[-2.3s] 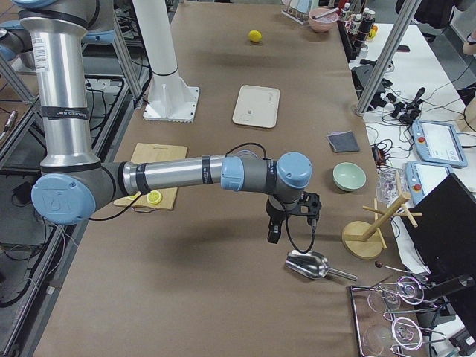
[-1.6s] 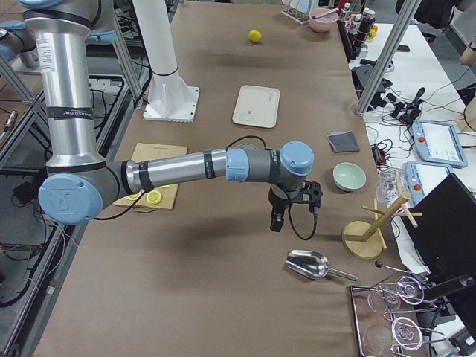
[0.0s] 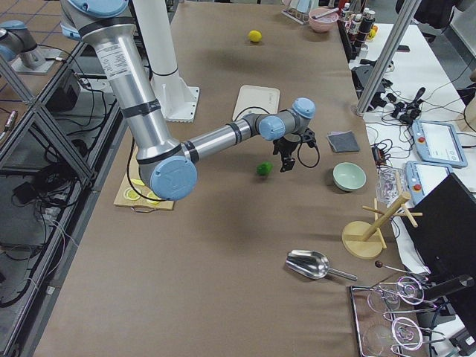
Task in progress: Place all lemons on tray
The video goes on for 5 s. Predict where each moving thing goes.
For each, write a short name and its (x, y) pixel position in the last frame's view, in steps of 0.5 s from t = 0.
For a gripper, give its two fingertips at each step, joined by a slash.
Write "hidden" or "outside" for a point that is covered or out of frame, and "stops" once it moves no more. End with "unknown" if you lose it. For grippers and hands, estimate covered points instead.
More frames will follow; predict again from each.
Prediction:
yellow lemon: (254, 36) (254, 36) (254, 36) (254, 36) (254, 36) (254, 36) (254, 36) (256, 35) (265, 32) (273, 29) (277, 33)
green lime: (264, 169) (264, 169) (265, 170) (265, 170) (267, 169) (271, 144) (271, 119) (263, 109) hidden hidden hidden
robot's left gripper: outside/(259, 3) (258, 7)/(258, 15) (258, 17)/(259, 24) (262, 23)/(262, 30) (261, 26)/(261, 33) (259, 31)/(259, 37) (256, 33)/(256, 38) (256, 34)/(256, 39) (258, 33)/(258, 38) (272, 26)/(272, 31) (280, 26)/(281, 32)
robot's right gripper: (275, 156)/(282, 171) (266, 157)/(274, 172) (263, 162)/(271, 177) (264, 167)/(269, 175) (265, 166)/(270, 175) (272, 145)/(277, 153) (269, 112)/(276, 120) (258, 107)/(265, 113) (257, 106)/(267, 115) (270, 106)/(282, 119) (273, 126)/(284, 140)

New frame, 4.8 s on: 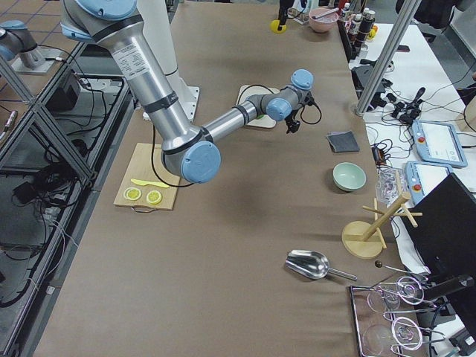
yellow lemon: (278, 27) (275, 43) (271, 61) (263, 81) (260, 91) stops
robot's left gripper: (278, 24)/(278, 30) (276, 37)/(278, 43) (271, 59)/(273, 66) (263, 79)/(266, 86) (260, 88)/(262, 95) (260, 89)/(262, 96) (265, 79)/(268, 89) (273, 53)/(276, 62) (276, 31)/(276, 39) (277, 11)/(276, 19) outside/(272, 5)
robot's right gripper: (275, 118)/(287, 131) (268, 137)/(279, 152) (272, 163)/(281, 181) (282, 196)/(284, 218) (282, 217)/(282, 241) stops

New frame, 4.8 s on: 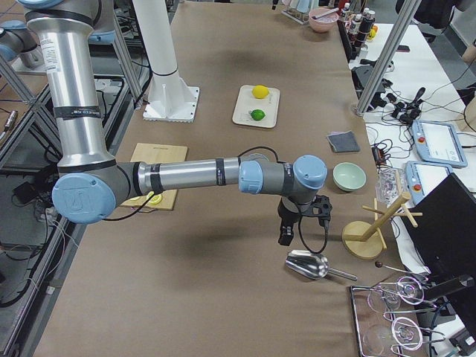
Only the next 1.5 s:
robot's left gripper: (275, 3)/(274, 9) outside/(268, 0) outside outside

